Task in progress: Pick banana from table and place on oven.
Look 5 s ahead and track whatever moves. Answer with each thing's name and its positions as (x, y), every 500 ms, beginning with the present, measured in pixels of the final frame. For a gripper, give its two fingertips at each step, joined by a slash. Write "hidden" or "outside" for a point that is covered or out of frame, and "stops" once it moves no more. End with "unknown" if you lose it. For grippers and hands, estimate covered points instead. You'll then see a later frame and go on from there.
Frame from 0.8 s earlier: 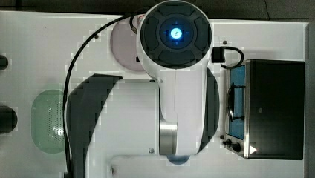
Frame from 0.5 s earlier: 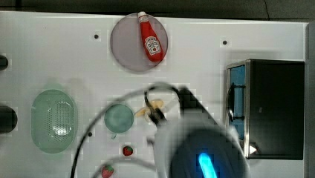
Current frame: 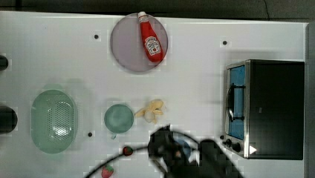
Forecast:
peeled yellow banana: (150, 111) (150, 111) (150, 111) (150, 111) (150, 111) hidden hidden hidden (209, 97) (236, 103) (268, 110)
gripper: (193, 170)/(166, 135) (181, 122)/(163, 98) (170, 123)/(155, 104) (162, 120)/(148, 105) (158, 120)/(146, 107) (152, 116)/(146, 111) (154, 107)/(148, 101) (162, 103)/(154, 93) (207, 104)/(199, 92) (261, 116)/(255, 107) (290, 117)/(282, 111)

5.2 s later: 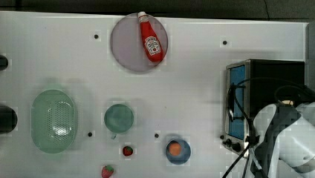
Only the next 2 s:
peeled yellow banana: (281, 113) hidden (269, 113) (269, 113) hidden
gripper: (285, 121)/(276, 115) (294, 117)/(271, 105) (306, 118)/(279, 105) (290, 109)/(260, 89) (225, 107)/(196, 81)

